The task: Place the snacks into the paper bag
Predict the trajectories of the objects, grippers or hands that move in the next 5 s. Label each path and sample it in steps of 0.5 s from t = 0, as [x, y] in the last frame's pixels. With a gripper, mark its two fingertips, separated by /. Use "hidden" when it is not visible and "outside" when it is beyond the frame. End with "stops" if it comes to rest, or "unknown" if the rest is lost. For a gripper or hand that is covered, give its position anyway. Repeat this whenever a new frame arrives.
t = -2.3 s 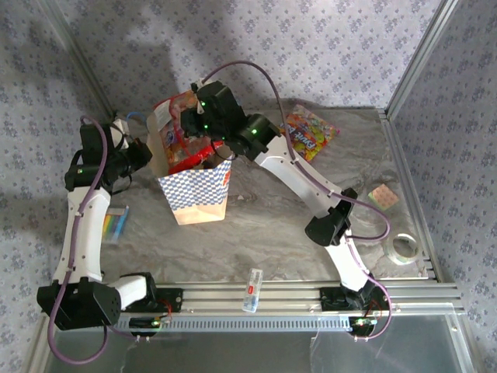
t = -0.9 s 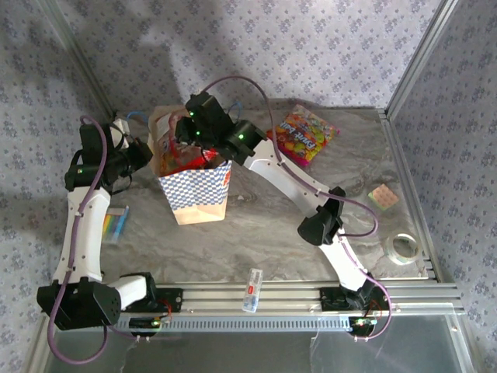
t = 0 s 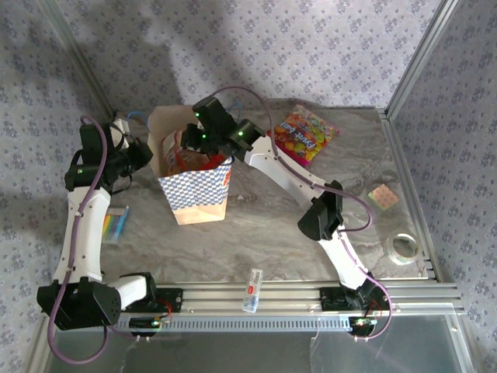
robot's right gripper: [184, 142]/[186, 142] [187, 149]/[188, 150] [197, 144]/[208, 144] [194, 145]/[205, 143] [192, 142]/[204, 138] [193, 147]/[203, 139] [232, 144]/[246, 137] [266, 136]/[281, 133] [294, 151]/[308, 152] [315, 167]/[330, 172] [315, 177]/[329, 182]

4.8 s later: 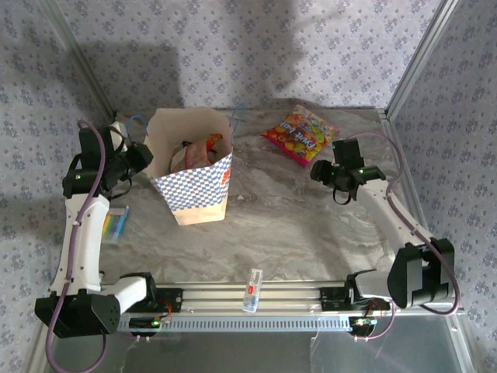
colorful fruit candy packet: [301, 134] [301, 134] [301, 134] [301, 134] [301, 134] [301, 134] [301, 135] [301, 139] [300, 157] [299, 170] [296, 182]
robot's right gripper: [316, 172]/[330, 178] [314, 175]/[327, 180] [310, 164]/[321, 167] [303, 156]/[314, 157] [294, 156]/[305, 155] [293, 157]/[302, 155] [290, 161]/[298, 159] [297, 161]/[297, 160] [295, 178]/[295, 178] [285, 214]/[285, 214] [287, 210]/[305, 211]

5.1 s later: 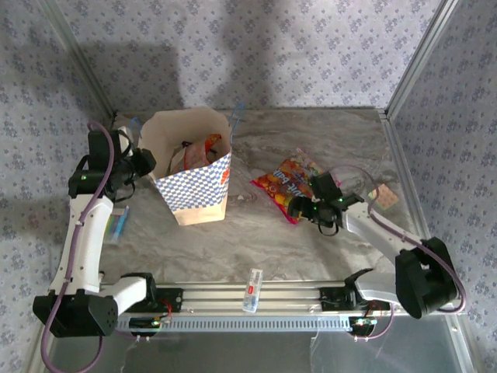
colorful fruit candy packet: [296, 184] [295, 185] [294, 185] [293, 183] [292, 182] [292, 181] [296, 183] [302, 188] [308, 189] [312, 180] [317, 171]
robot's left gripper: [145, 162]/[151, 159] [145, 162]/[151, 159] [146, 163]/[152, 160] [146, 165]/[152, 161] [145, 165]/[152, 162] [145, 165]/[152, 162] [144, 165]/[152, 162] [141, 162]/[153, 156] [135, 159]/[148, 153] [139, 158]/[151, 153] [142, 156]/[148, 153]
robot's right gripper: [292, 211]/[315, 217] [297, 205]/[317, 220] [293, 198]/[310, 214] [293, 192]/[307, 208] [296, 196]/[305, 206] [296, 193]/[300, 196] [304, 194]/[306, 196] [312, 196]/[314, 197] [316, 195]/[318, 195] [318, 187]/[319, 187] [316, 173]/[318, 173]

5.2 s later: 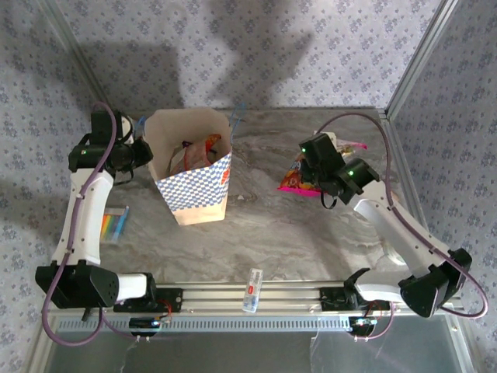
colorful fruit candy packet: [319, 166] [315, 154] [295, 130] [278, 115] [246, 108] [217, 109] [200, 118] [195, 125] [191, 130] [188, 133] [187, 136]
robot's right gripper: [314, 167]/[316, 167] [308, 153]/[310, 153] [291, 132]/[293, 132] [276, 120]/[278, 119] [247, 111]/[249, 110] [216, 113]/[217, 111] [197, 116]/[199, 115] [195, 118]/[197, 117] [188, 127]/[190, 126] [185, 132]/[186, 131] [185, 133]/[187, 132]

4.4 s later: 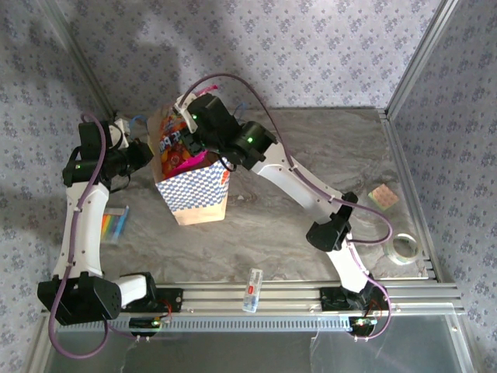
colorful fruit candy packet: [189, 133] [187, 135] [187, 138] [187, 140] [189, 143] [189, 142] [188, 143] [188, 147] [189, 150] [194, 152] [196, 152]
robot's right gripper: [186, 130]/[187, 129] [185, 133]/[187, 132] [185, 137]/[187, 136] [183, 139]/[184, 138] [184, 143]/[186, 142] [185, 143]/[186, 142] [180, 140]/[181, 139] [182, 147]/[183, 146] [185, 148]/[186, 147] [196, 148]/[197, 147] [216, 149]/[225, 145]

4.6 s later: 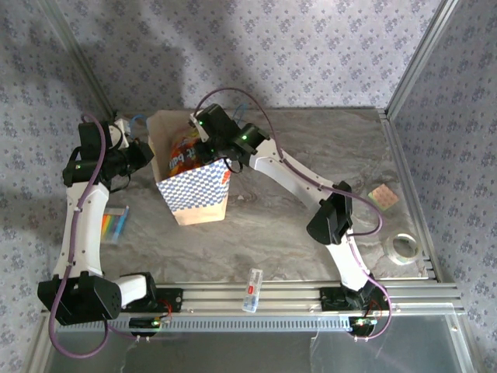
colorful fruit candy packet: [196, 152] [196, 152] [197, 152] [198, 152] [198, 152] [198, 152] [198, 152] [199, 152] [214, 149] [231, 148] [235, 150]
blue checkered paper bag: [192, 167] [192, 167] [193, 167] [193, 167] [193, 167] [193, 167] [193, 167] [198, 165] [215, 160] [232, 159] [236, 162]
robot's left gripper: [149, 153]/[151, 152] [150, 152]/[151, 151] [150, 150]/[156, 146] [149, 145]/[157, 141] [143, 143]/[152, 139] [134, 140]/[149, 136] [124, 138]/[141, 135] [142, 125]/[143, 125] [173, 115]/[174, 115] [203, 112]/[204, 112] [199, 124]/[205, 123]
robot's right gripper: [200, 149]/[202, 148] [218, 146]/[228, 142] [234, 126]/[247, 122] [243, 126]/[259, 121] [241, 125]/[257, 122] [241, 119]/[254, 118] [237, 118]/[246, 117] [240, 115]/[240, 115] [247, 112]/[248, 112] [264, 110]/[264, 110] [283, 120]/[284, 120]

